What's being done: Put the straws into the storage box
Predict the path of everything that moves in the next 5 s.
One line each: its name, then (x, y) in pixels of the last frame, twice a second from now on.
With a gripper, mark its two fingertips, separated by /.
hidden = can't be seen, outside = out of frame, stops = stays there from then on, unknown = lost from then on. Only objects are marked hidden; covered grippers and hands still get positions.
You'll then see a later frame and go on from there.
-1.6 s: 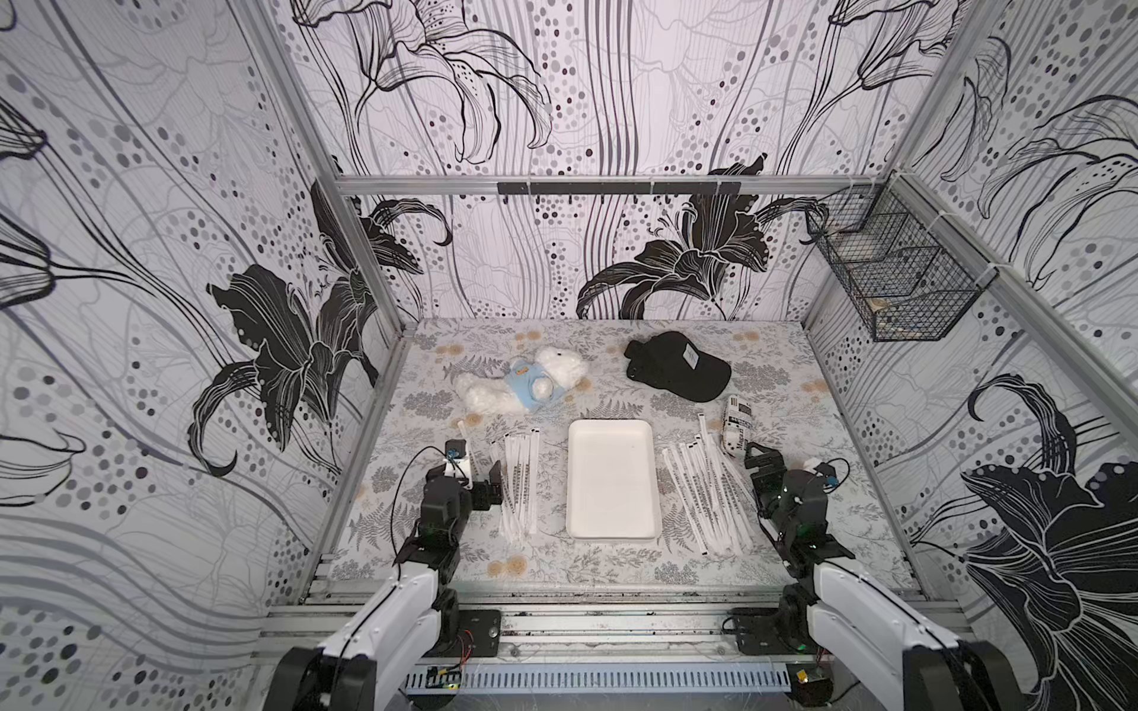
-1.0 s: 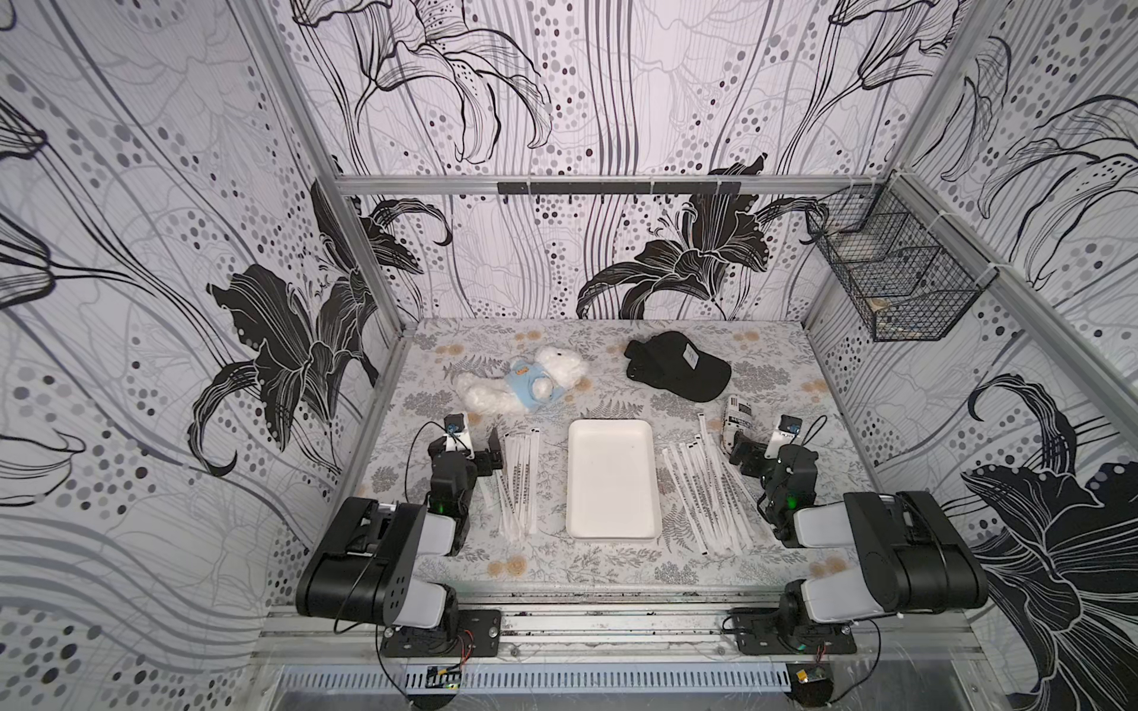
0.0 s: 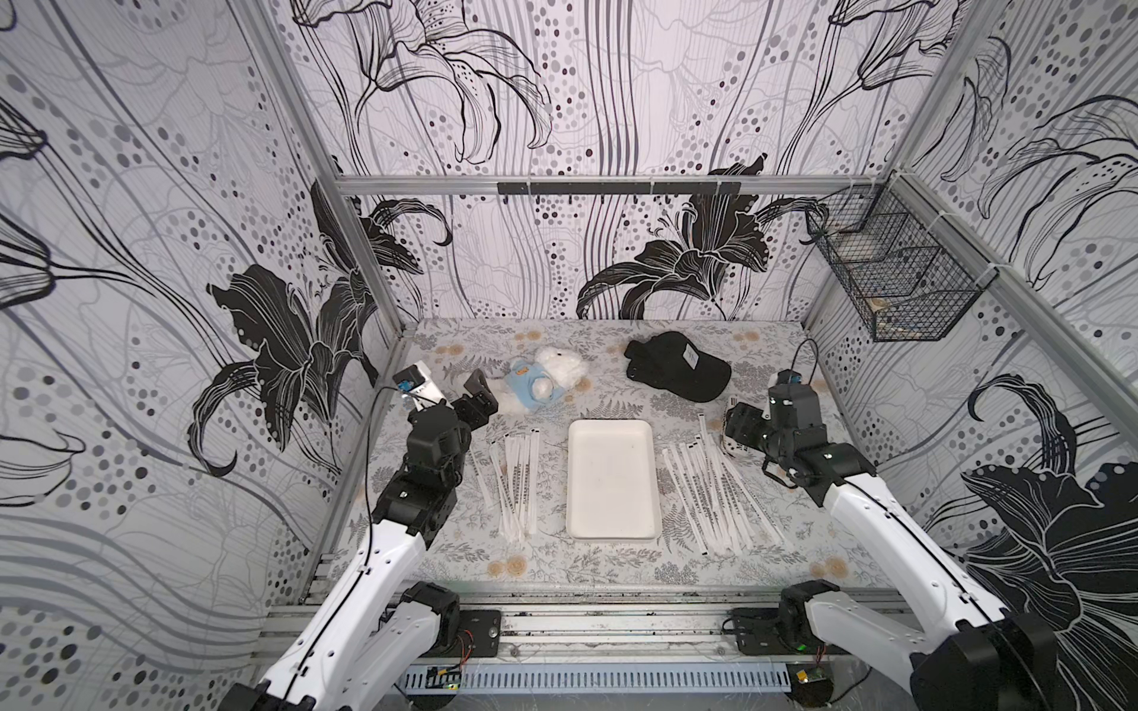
paper-wrapped straw: (685, 499) (685, 499) (685, 499) (685, 499) (683, 499) (661, 493) (640, 487) (645, 486) stops
robot's left gripper: (440, 393)/(481, 372) (509, 419)/(545, 409) (537, 429)/(571, 421) (541, 430)/(575, 421) (538, 431)/(570, 422) (526, 423)/(556, 413) (515, 431)/(543, 421) (514, 434)/(538, 424) (503, 437)/(521, 429) (477, 461)/(490, 452) (474, 470)/(486, 462)
robot's right gripper: (727, 414)/(757, 425) (684, 467)/(694, 469) (677, 486)/(688, 486) (674, 488)/(682, 488) (678, 487)/(680, 487) (635, 445)/(637, 445) (638, 474)/(641, 475) (638, 476)/(646, 477) (630, 469)/(644, 469) (627, 452)/(641, 452) (625, 449)/(638, 449)

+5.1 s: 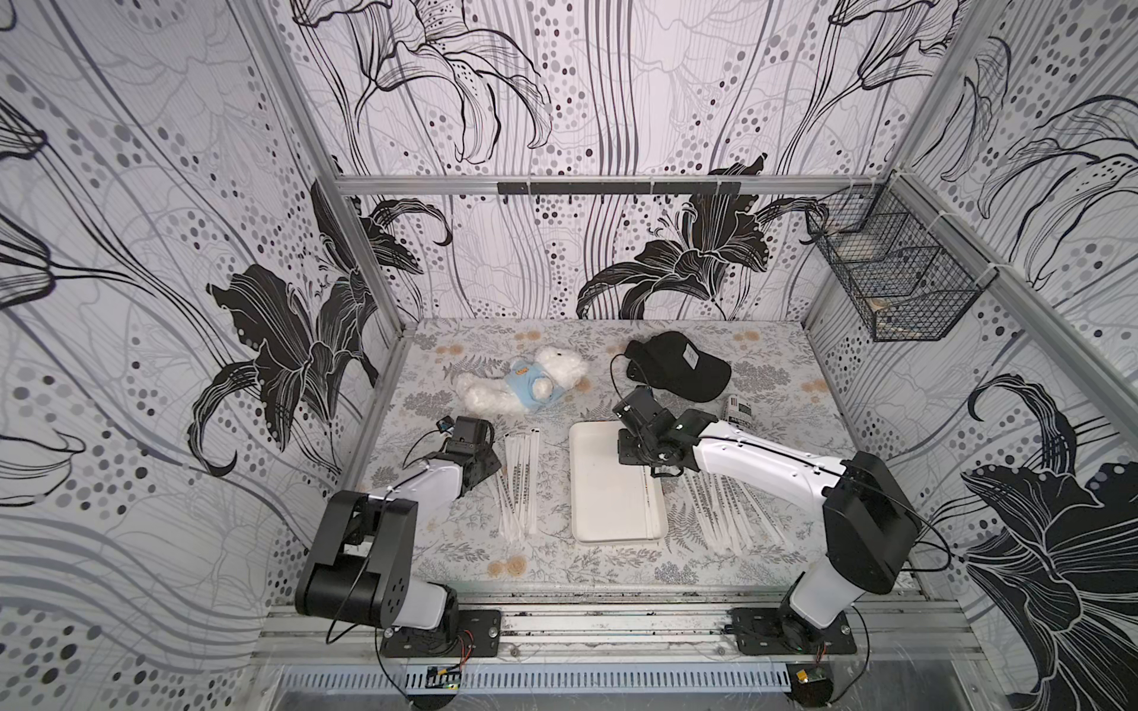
paper-wrapped straw: (487, 489) (487, 489) (487, 489) (491, 483) (508, 453) (525, 424) (579, 449) (642, 487) stops
robot's left gripper: (474, 469)/(486, 461) (478, 465)/(479, 464) (469, 468)/(480, 462) (475, 469)/(483, 464) (465, 468)/(466, 468) (489, 425)/(491, 425) (616, 479)/(618, 479) (633, 492)/(634, 492) (637, 490)/(640, 490) (637, 474)/(645, 474) (610, 458)/(630, 457)
robot's right gripper: (625, 449)/(637, 449) (623, 448)/(635, 448) (620, 447)/(632, 447) (620, 448)/(632, 448) (617, 447)/(629, 447) (619, 444)/(631, 444) (667, 429)/(678, 431) (672, 436)/(683, 438) (672, 436)/(683, 438) (672, 437)/(682, 439) (676, 446)/(687, 447)

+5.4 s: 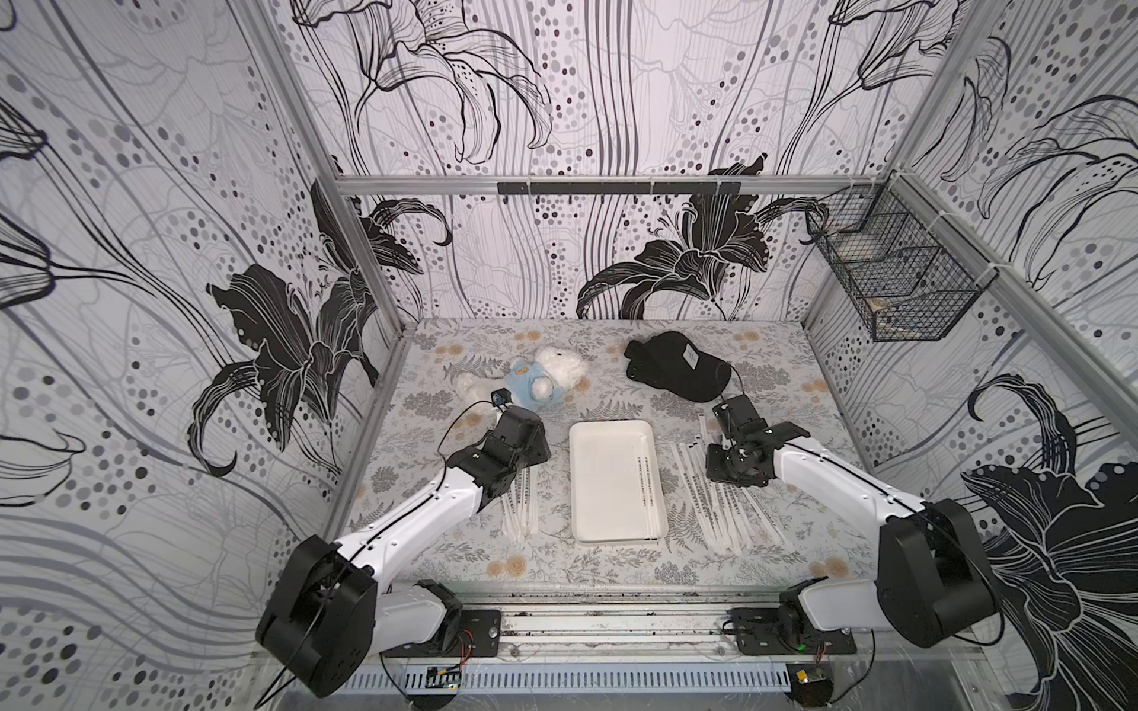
paper-wrapped straw: (713, 467) (713, 467) (713, 467) (707, 467) (674, 464) (637, 470) (638, 485) stops
robot's left gripper: (519, 443)/(544, 436) (517, 455)/(541, 447) (520, 451)/(544, 444) (517, 452)/(541, 444) (508, 446)/(531, 438) (507, 454)/(529, 445) (509, 453)/(531, 445) (505, 455)/(526, 446) (494, 466)/(510, 458) (500, 470)/(510, 465) (502, 474)/(509, 471)
robot's right gripper: (711, 472)/(723, 474) (703, 468)/(714, 469) (704, 469)/(713, 469) (702, 471)/(707, 471) (668, 466)/(673, 466) (634, 490)/(638, 491) (633, 499)/(640, 500) (631, 492)/(639, 492) (628, 494)/(635, 493) (622, 479)/(629, 479) (621, 476)/(628, 476)

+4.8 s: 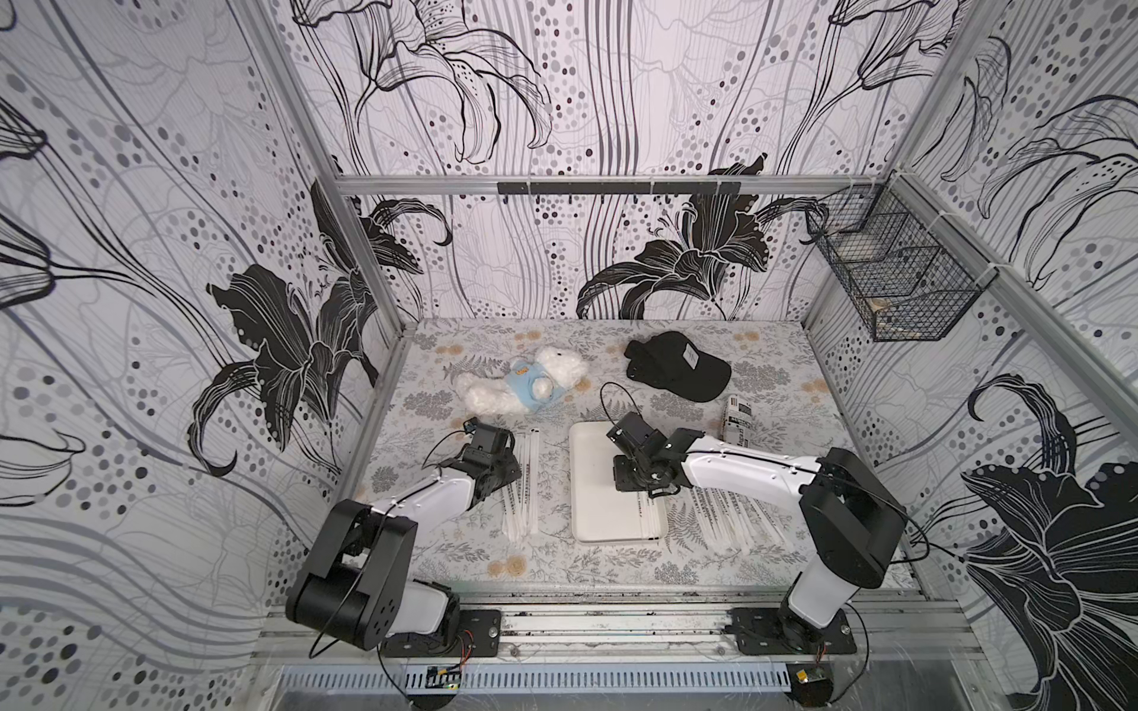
paper-wrapped straw: (505, 491) (516, 479) (527, 467) (636, 496) (633, 485) stops
paper-wrapped straw: (501, 492) (496, 494) (491, 496) (491, 496) (491, 496) (491, 496) (491, 496) (491, 496) (491, 496) (494, 495) (511, 471)
robot's left gripper: (501, 471)/(508, 468) (504, 472)/(507, 471) (515, 439)/(516, 438) (633, 470)/(635, 470) (622, 463)/(624, 463) (625, 459)/(628, 459) (625, 460)/(633, 459) (612, 445)/(628, 443) (490, 475)/(510, 466) (484, 489)/(496, 483) (484, 476)/(486, 475)
robot's right gripper: (622, 479)/(630, 478) (620, 475)/(627, 474) (621, 470)/(628, 470) (673, 435)/(679, 436) (677, 447)/(684, 448) (676, 447)/(683, 448) (675, 448)/(682, 450) (671, 452)/(677, 453) (622, 460)/(629, 459) stops

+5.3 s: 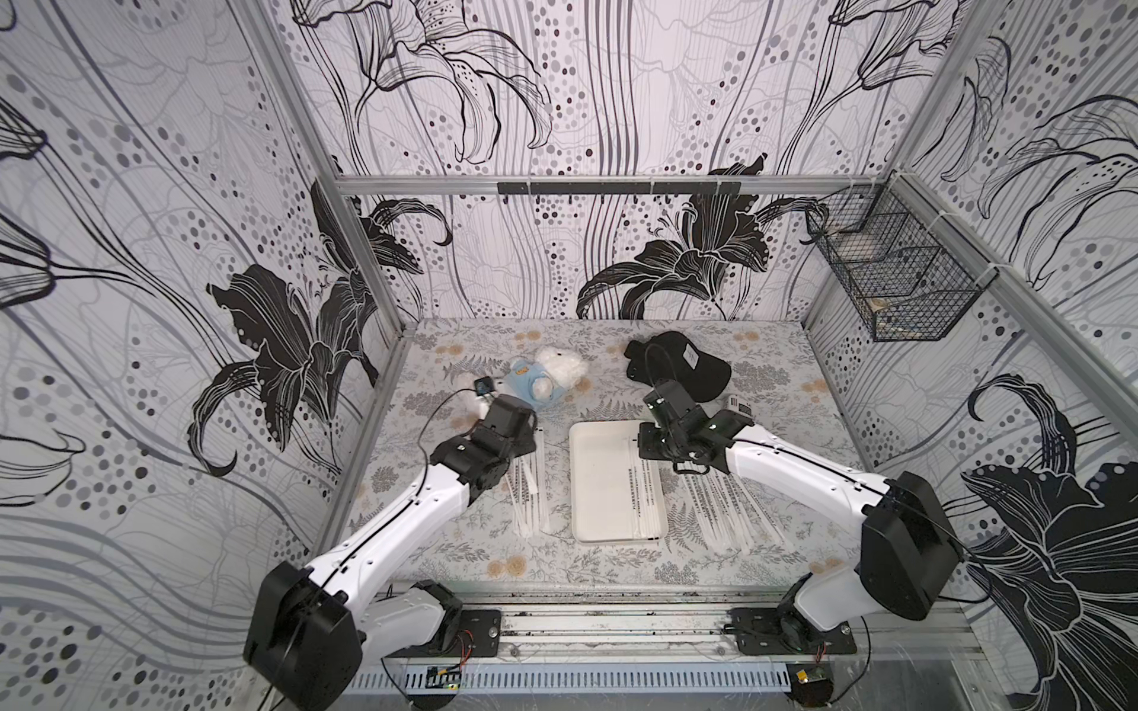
paper-wrapped straw: (521, 451) (617, 476) (622, 480) stops
robot's left gripper: (514, 431)/(516, 430) (615, 465)/(617, 465) (623, 471)/(624, 471) (621, 473)/(626, 473) (617, 471)/(629, 470) (606, 447)/(625, 445) (573, 446)/(592, 443) (535, 434)/(554, 428) (508, 434)/(539, 421) (504, 436)/(532, 423) (507, 454)/(535, 443)
robot's right gripper: (641, 443)/(648, 443) (668, 440)/(675, 441) (670, 444)/(677, 446) (671, 444)/(678, 445) (698, 456)/(708, 457) (686, 486)/(697, 486) (683, 488)/(691, 488) (678, 479)/(681, 478) (673, 470)/(677, 470) (648, 463)/(651, 463) (667, 469)/(680, 470)

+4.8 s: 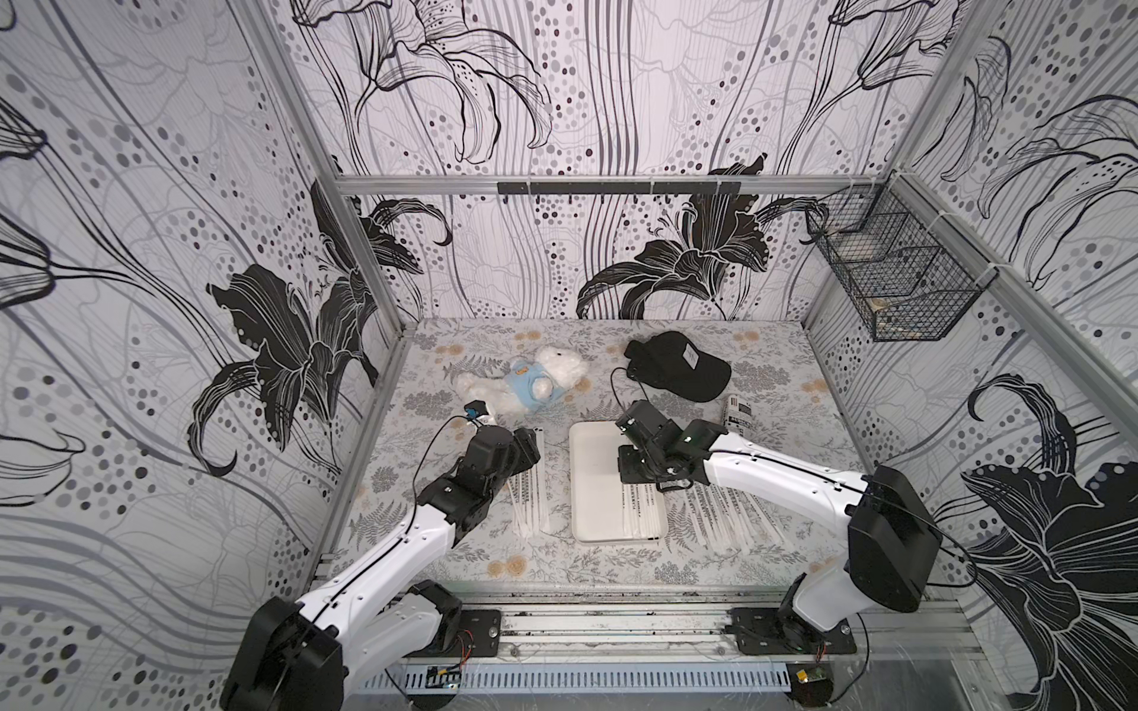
paper-wrapped straw: (686, 496) (686, 496) (686, 496) (639, 479) (618, 481) stops
paper-wrapped straw: (510, 485) (510, 485) (510, 485) (510, 485) (510, 485) (510, 485) (510, 485) (510, 485) (510, 485) (514, 462) (566, 474)
robot's left gripper: (506, 445)/(533, 434) (507, 457)/(535, 446) (508, 459)/(536, 447) (495, 458)/(521, 445) (495, 456)/(521, 444) (496, 459)/(523, 446) (485, 464)/(507, 451) (489, 476)/(506, 466) (503, 473)/(509, 470) (503, 449)/(505, 448) (603, 456)/(604, 456)
robot's right gripper: (625, 469)/(630, 469) (677, 485)/(692, 485) (683, 487)/(687, 487) (657, 466)/(659, 466) (619, 478)/(621, 478) (619, 487)/(624, 487) (617, 482)/(626, 482) (608, 466)/(617, 466) (608, 465)/(617, 465) (610, 463)/(619, 463) (649, 434)/(658, 435)

